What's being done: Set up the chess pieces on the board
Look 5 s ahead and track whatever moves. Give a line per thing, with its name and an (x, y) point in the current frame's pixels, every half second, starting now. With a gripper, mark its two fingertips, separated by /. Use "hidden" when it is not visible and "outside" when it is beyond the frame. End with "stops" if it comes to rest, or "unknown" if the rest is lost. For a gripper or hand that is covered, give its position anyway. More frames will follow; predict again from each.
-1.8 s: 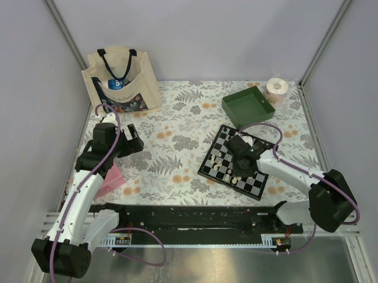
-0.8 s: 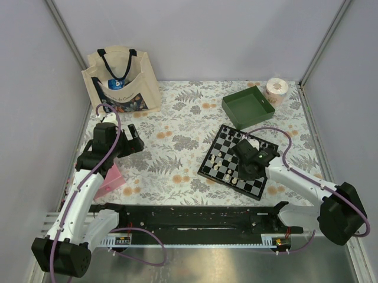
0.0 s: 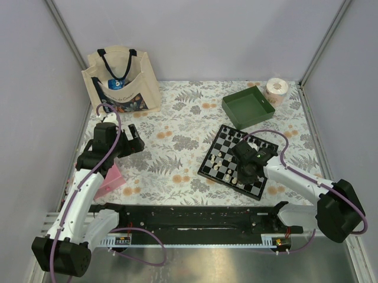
white chess knight: hidden hidden (246, 172) (246, 172) (246, 172) (246, 172) (246, 171) (250, 179) (250, 186) stops
robot's right gripper: (241, 183)/(242, 183) (239, 184)/(245, 184) (247, 172)/(255, 173) (244, 167)/(251, 169) (241, 168)/(248, 169) (243, 169)/(246, 169) (245, 169)/(246, 169) (250, 173)/(250, 173) (250, 184)/(251, 184) (248, 184)/(250, 184) (248, 181)/(254, 182)

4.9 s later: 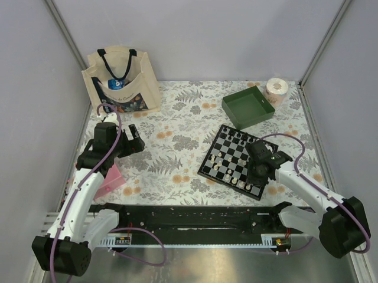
white chess rook: hidden hidden (250, 176) (251, 176) (254, 181) (255, 187) stops
robot's right gripper: (248, 183)/(253, 184) (249, 176)/(255, 177) (249, 174)/(254, 175) (251, 174)/(252, 174) (254, 179)/(256, 180) (255, 185)/(257, 186) (255, 188)/(257, 189) (253, 179)/(261, 183) (237, 160)/(245, 161) (223, 165)/(231, 165) (212, 162)/(220, 163)

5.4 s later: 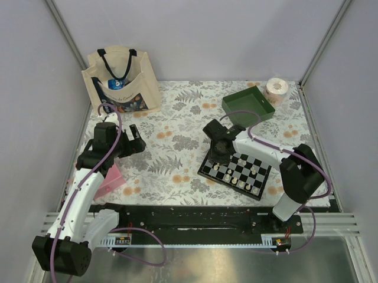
robot's right gripper: (212, 163)/(219, 164) (213, 165)/(219, 166) (215, 165)/(216, 165) (214, 168)/(215, 168) (213, 168)/(216, 169) (212, 162)/(217, 162) (209, 156)/(215, 156) stops

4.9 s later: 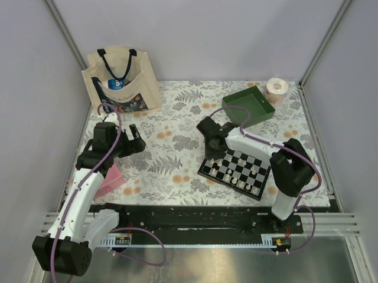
white chess rook: (212, 161) (212, 161) (211, 162) (208, 165) (207, 167) stops
robot's right gripper: (209, 159)/(215, 159) (211, 160)/(214, 160) (211, 161)/(213, 161) (207, 164)/(209, 164) (207, 166)/(208, 166) (206, 167)/(208, 167) (205, 168)/(208, 168) (205, 165)/(213, 164) (215, 156)/(223, 156) (218, 158)/(225, 158) (218, 161)/(225, 161)

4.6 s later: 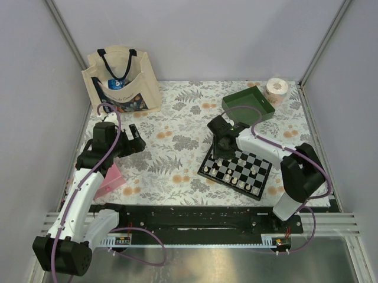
white chess bishop: (220, 163) (220, 163) (220, 164) (221, 165) (221, 170) (220, 175) stops
robot's right gripper: (217, 158)/(225, 159) (219, 161)/(225, 161) (220, 162)/(222, 162) (222, 164)/(224, 164) (221, 170)/(223, 170) (221, 174)/(222, 174) (219, 174)/(223, 174) (216, 166)/(222, 166) (212, 155)/(218, 155) stops

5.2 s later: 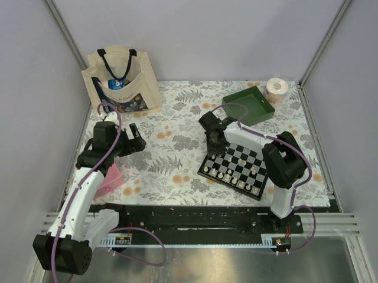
white chess pawn: (220, 154) (220, 154) hidden hidden hidden hidden (220, 154) (220, 154) (220, 154) (221, 157) (218, 162)
robot's right gripper: (211, 156)/(216, 156) (213, 156)/(214, 156) (212, 159)/(213, 159) (210, 161)/(211, 161) (209, 162)/(211, 162) (208, 162)/(212, 162) (215, 150)/(222, 150) (217, 153)/(224, 152) (219, 152)/(222, 152) (221, 154)/(221, 154) (218, 160)/(219, 160)

